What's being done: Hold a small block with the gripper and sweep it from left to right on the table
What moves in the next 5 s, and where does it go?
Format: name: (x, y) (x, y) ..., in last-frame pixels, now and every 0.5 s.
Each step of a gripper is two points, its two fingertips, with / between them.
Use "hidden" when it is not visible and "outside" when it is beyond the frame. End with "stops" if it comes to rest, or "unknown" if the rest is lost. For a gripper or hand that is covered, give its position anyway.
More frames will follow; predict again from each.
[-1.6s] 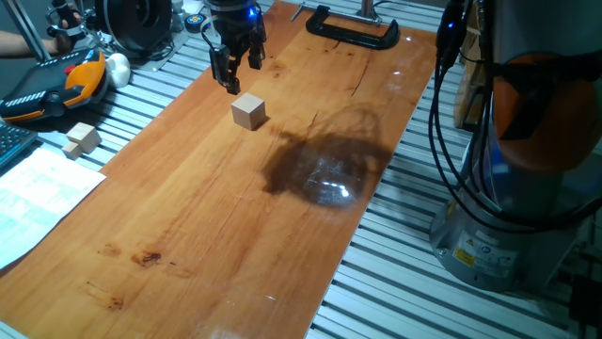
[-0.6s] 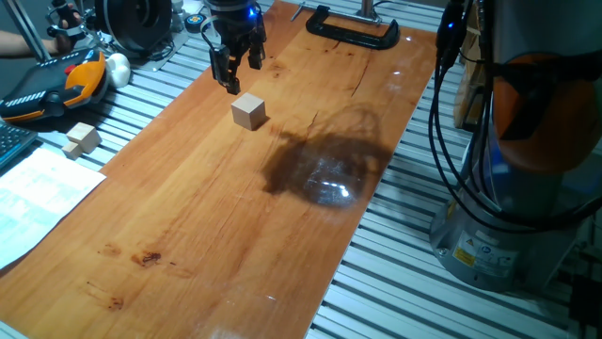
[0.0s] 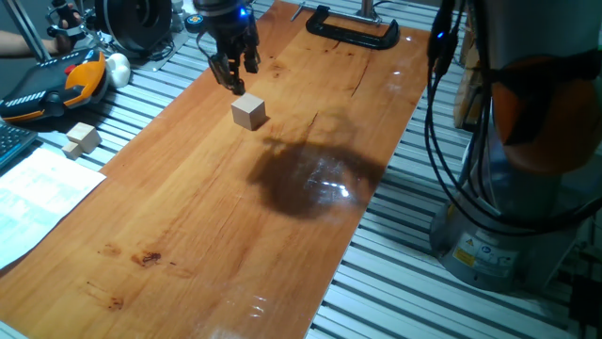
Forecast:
gripper: (242, 91)/(252, 73) (247, 85)/(249, 82) (248, 83)/(248, 83) (248, 83)/(248, 83) (248, 84)/(248, 84) (248, 84)/(248, 84) (248, 85)/(248, 85) (247, 84)/(247, 84) (247, 84)/(248, 84) (239, 91)/(250, 80) (226, 97)/(249, 74)

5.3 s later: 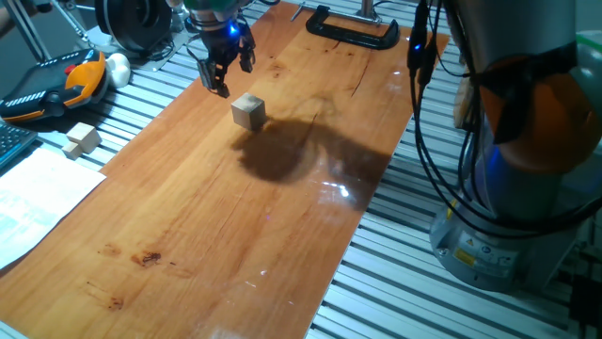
gripper: (224, 94)/(248, 70) (228, 99)/(250, 76) (235, 103)/(256, 81) (235, 103)/(256, 81) (235, 107)/(255, 84) (236, 110)/(255, 88) (238, 111)/(258, 90) (238, 114)/(258, 94) (238, 117)/(256, 98) (239, 117)/(254, 101) (239, 117)/(253, 102)

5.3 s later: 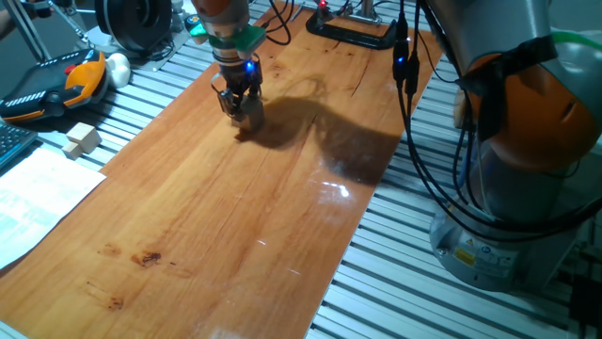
small wooden block: (247, 114) (247, 116) (246, 118) (244, 121) (242, 125) (241, 128) (240, 131) (239, 134) (238, 137) stops
gripper: (239, 118)/(253, 103) (239, 121)/(253, 105) (237, 123)/(252, 107) (234, 125)/(250, 110) (233, 129)/(249, 113) (232, 132)/(249, 116) (231, 136)/(248, 120) (229, 139)/(247, 124) (229, 143)/(246, 128) stops

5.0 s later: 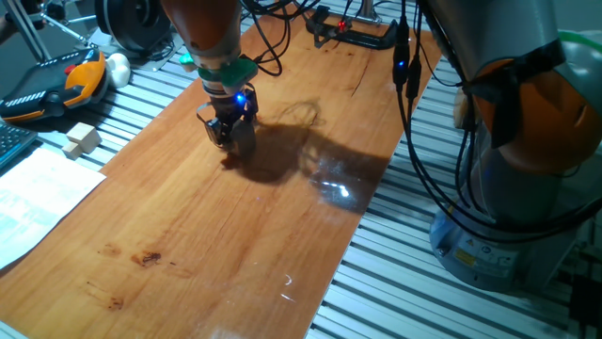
small wooden block: (238, 139) (238, 139) (238, 139) (238, 139) (238, 139) (238, 139) (233, 141) (230, 147) (227, 150) (224, 153) (222, 160)
gripper: (229, 146)/(247, 131) (229, 146)/(247, 130) (229, 146)/(247, 130) (229, 146)/(247, 130) (230, 146)/(246, 130) (229, 146)/(247, 130) (224, 149)/(242, 132) (221, 154)/(239, 137) (217, 157)/(236, 139) (214, 162)/(233, 144) (213, 168)/(232, 150)

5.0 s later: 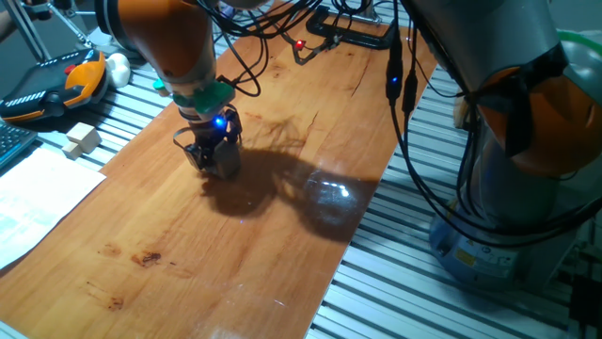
small wooden block: (222, 160) (219, 164) (217, 168) (216, 173) (214, 178) (213, 183) stops
gripper: (213, 168)/(232, 150) (210, 171)/(230, 153) (207, 176)/(228, 158) (206, 182)/(227, 165) (203, 187)/(225, 169) (202, 193)/(225, 175) (201, 194)/(226, 175) (197, 192)/(229, 169) (200, 185)/(232, 162) (203, 177)/(236, 153) (204, 171)/(234, 145)

